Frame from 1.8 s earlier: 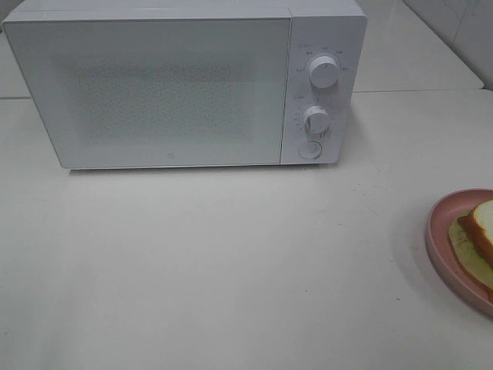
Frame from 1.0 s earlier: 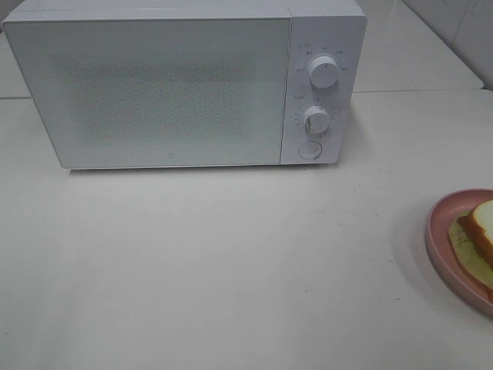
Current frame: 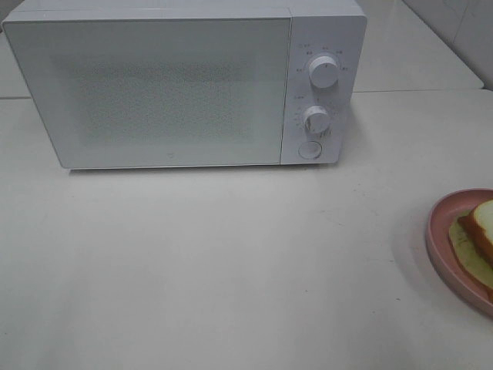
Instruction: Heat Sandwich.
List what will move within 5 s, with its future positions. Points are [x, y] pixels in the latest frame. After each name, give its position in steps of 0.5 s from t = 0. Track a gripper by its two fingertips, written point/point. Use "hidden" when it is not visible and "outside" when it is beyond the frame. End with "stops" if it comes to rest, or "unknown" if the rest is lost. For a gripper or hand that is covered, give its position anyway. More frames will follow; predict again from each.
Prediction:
black robot gripper: outside [458, 77]/[462, 72] [430, 111]/[435, 105] [374, 136]/[380, 131] [350, 143]/[356, 138] [336, 146]/[341, 142] [325, 150]/[329, 146] [326, 159]/[327, 153] [326, 175]/[326, 170] [322, 181]/[322, 176] [313, 159]/[313, 153]

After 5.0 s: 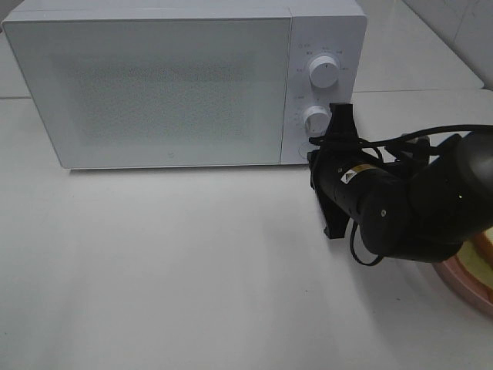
white microwave door: [159, 94] [159, 94] [159, 94] [159, 94] [159, 94] [159, 94] [158, 99] [118, 136] [83, 167] stops
black robot gripper: [313, 159]/[313, 153] [311, 154]/[311, 150] [307, 151]/[307, 146] [312, 152]/[312, 147] [311, 152]/[311, 147] [308, 151]/[308, 146] [309, 150]/[309, 145] [309, 150]/[309, 145] [309, 150]/[309, 145] [309, 151]/[309, 146] [297, 159]/[298, 154]

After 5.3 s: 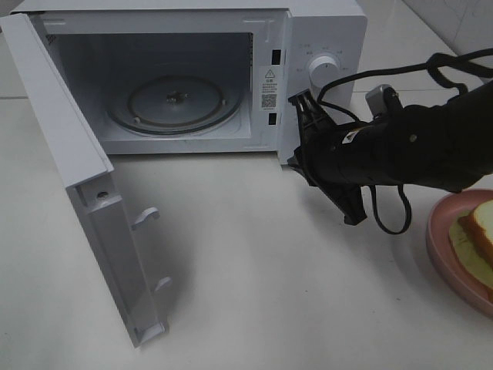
black robot gripper: [290, 163]/[292, 159] [293, 210]/[299, 209] [325, 244]/[331, 244] [356, 255]/[380, 248] [386, 265]/[428, 253] [417, 276]/[476, 258] [412, 280]/[475, 261] [407, 285]/[474, 264] [405, 291]/[471, 269] [408, 298]/[465, 277] [439, 288]/[448, 282]

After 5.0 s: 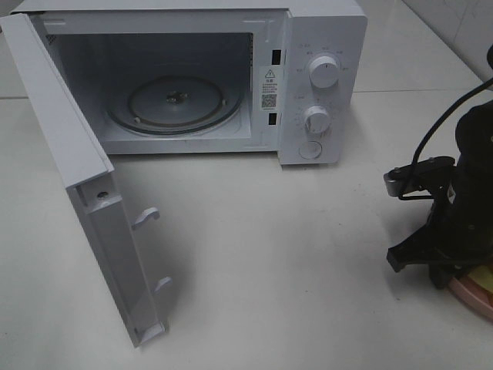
pink plate with sandwich: [491, 251] [491, 250] [490, 242] [487, 230] [474, 211] [461, 193] [432, 189] [404, 186] [370, 182] [328, 176] [297, 173]
black robot gripper: [439, 288]/[448, 282] [448, 291]/[455, 285] [449, 284]/[457, 278] [448, 282]/[456, 274] [448, 265]/[454, 256] [447, 248]/[453, 237] [442, 239]/[447, 228] [437, 231]/[441, 218] [425, 220]/[429, 206] [396, 206]/[400, 192] [373, 194]/[377, 180]

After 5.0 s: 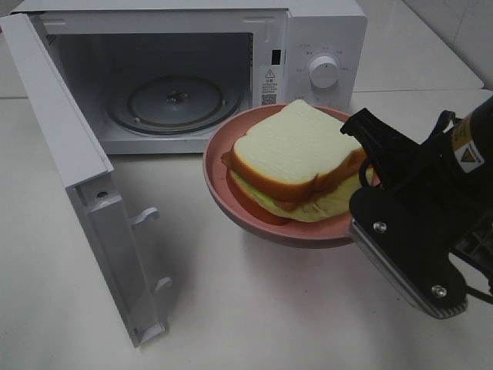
pink plate with sandwich: [297, 173] [299, 170] [272, 193] [226, 161] [208, 150] [190, 139] [174, 127] [161, 114] [156, 99] [157, 97] [163, 91]
black robot gripper: [373, 194]/[377, 180] [376, 191]/[381, 177] [340, 214]/[345, 201] [285, 177]/[289, 166] [263, 165]/[266, 154] [241, 154]/[244, 143] [221, 141]/[224, 132] [205, 129]/[208, 120] [195, 114]/[198, 105] [190, 112]/[193, 103] [187, 110]/[189, 100]

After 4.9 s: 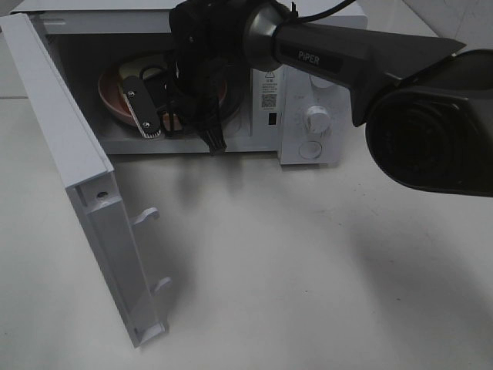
pink plate with sandwich: [162, 91] [170, 92] [174, 97] stops
black robot gripper: [186, 109]/[189, 100] [190, 111]/[193, 101] [192, 118]/[194, 103] [201, 135]/[204, 101] [219, 149]/[223, 110] [237, 159]/[243, 118] [273, 169]/[281, 128] [334, 194]/[348, 149] [407, 215]/[446, 153] outside outside

